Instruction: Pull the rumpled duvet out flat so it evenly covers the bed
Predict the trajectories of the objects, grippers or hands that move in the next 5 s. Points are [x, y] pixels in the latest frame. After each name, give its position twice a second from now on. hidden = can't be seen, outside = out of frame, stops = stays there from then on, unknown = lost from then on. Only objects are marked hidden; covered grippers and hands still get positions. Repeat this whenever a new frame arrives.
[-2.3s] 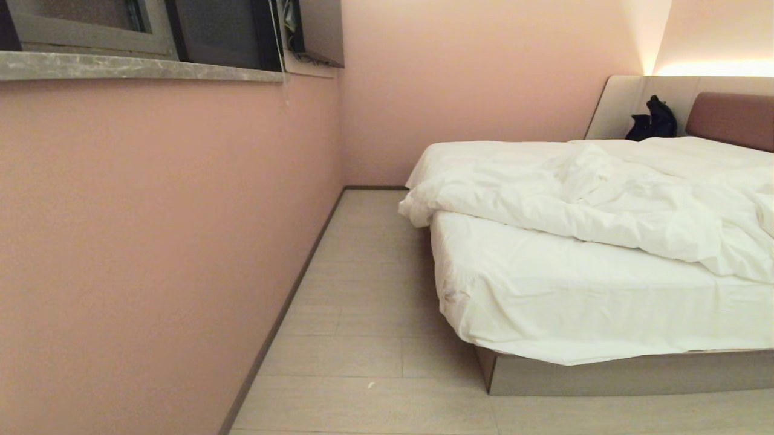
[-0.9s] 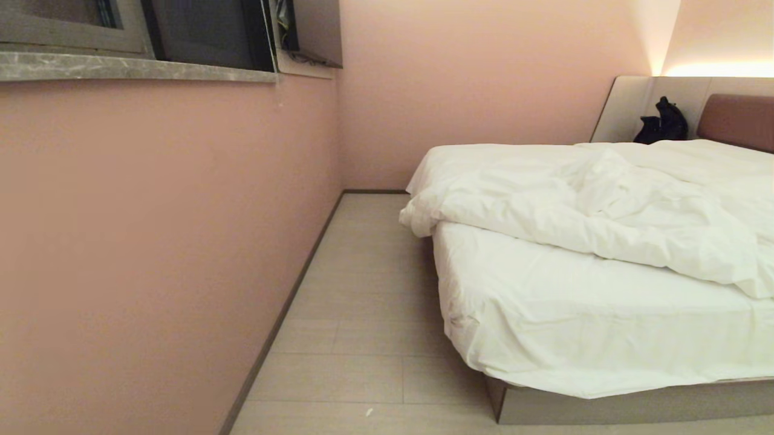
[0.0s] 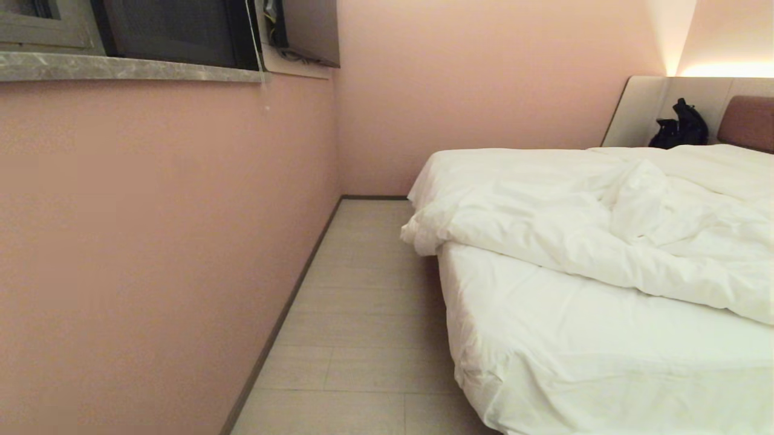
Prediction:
white duvet: [610, 220] [609, 220] [605, 220] [596, 227] [587, 235] [574, 240] [561, 243] [550, 247] [536, 252] [521, 256] [500, 258]

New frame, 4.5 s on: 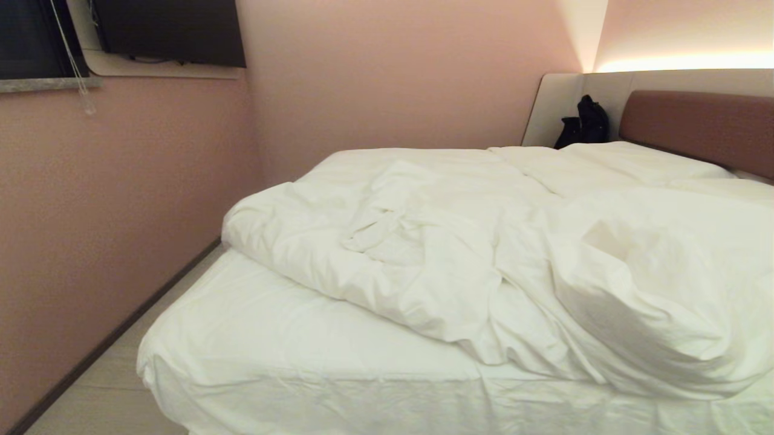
white duvet: [522, 256] [502, 258] [481, 259] [462, 261] [462, 261] [462, 261] [462, 261] [462, 259] [460, 256] stops

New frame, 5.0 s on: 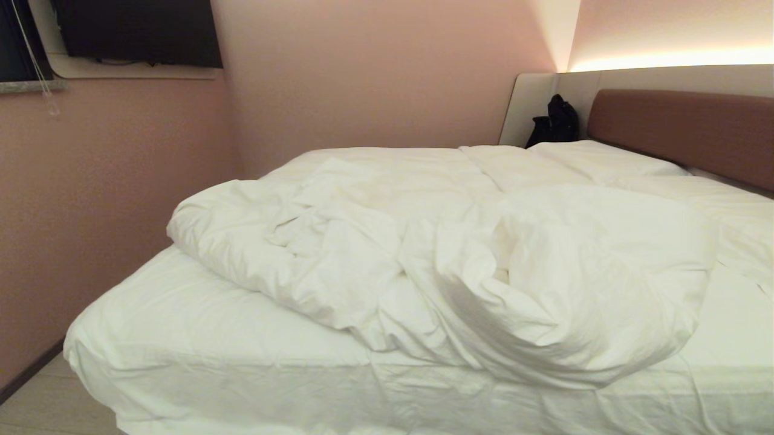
white duvet: [460, 254] [460, 255] [466, 268] [474, 280] stops
robot's left gripper: outside outside outside outside outside [3, 395] [147, 224] [244, 211] [278, 222] [290, 226] [307, 235]

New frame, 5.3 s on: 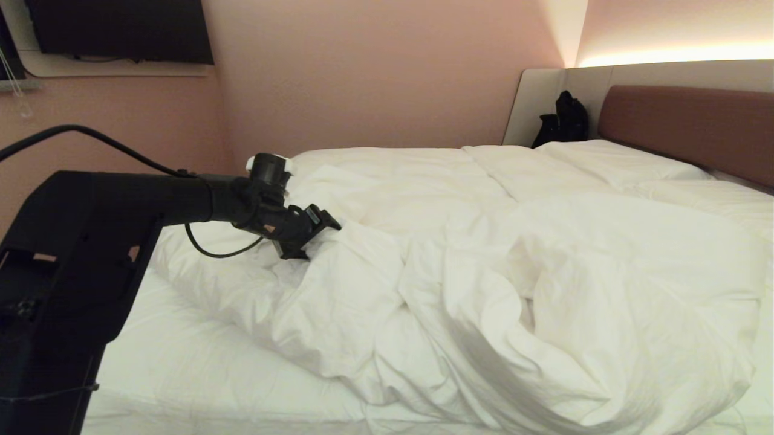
white duvet: [474, 280] [474, 280] [474, 280] [474, 281] [473, 282] [472, 283] [470, 286] [464, 291] [453, 299] [447, 303] [444, 303]
robot's left gripper: [315, 241] [319, 256] [320, 263] [320, 263] [307, 268] [296, 260] [269, 255] [217, 308] [176, 398] outside outside

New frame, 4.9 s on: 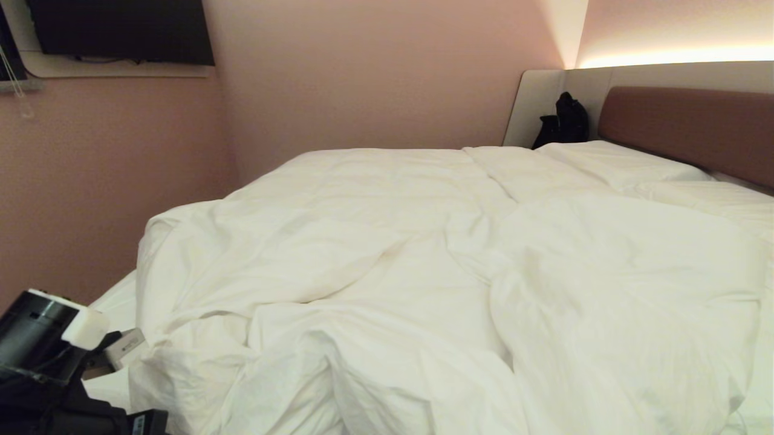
robot's left gripper: outside [108, 397] [118, 263] [223, 181] [300, 173] [322, 201] [329, 223] [331, 227] [333, 242] [330, 264] [329, 272]

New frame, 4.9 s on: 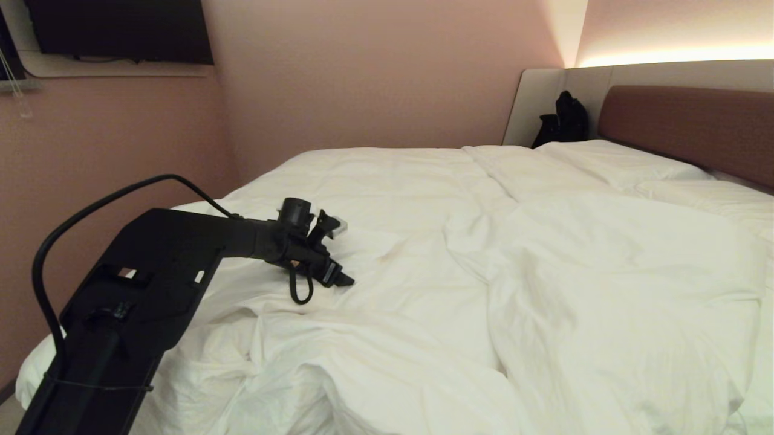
white duvet: [444, 303] [444, 303] [444, 303] [442, 303] [437, 304] [423, 306] [409, 308] stops
robot's left gripper: [329, 272] [330, 277] [328, 278] [315, 265] [244, 252] [151, 261] [36, 305] outside outside outside outside

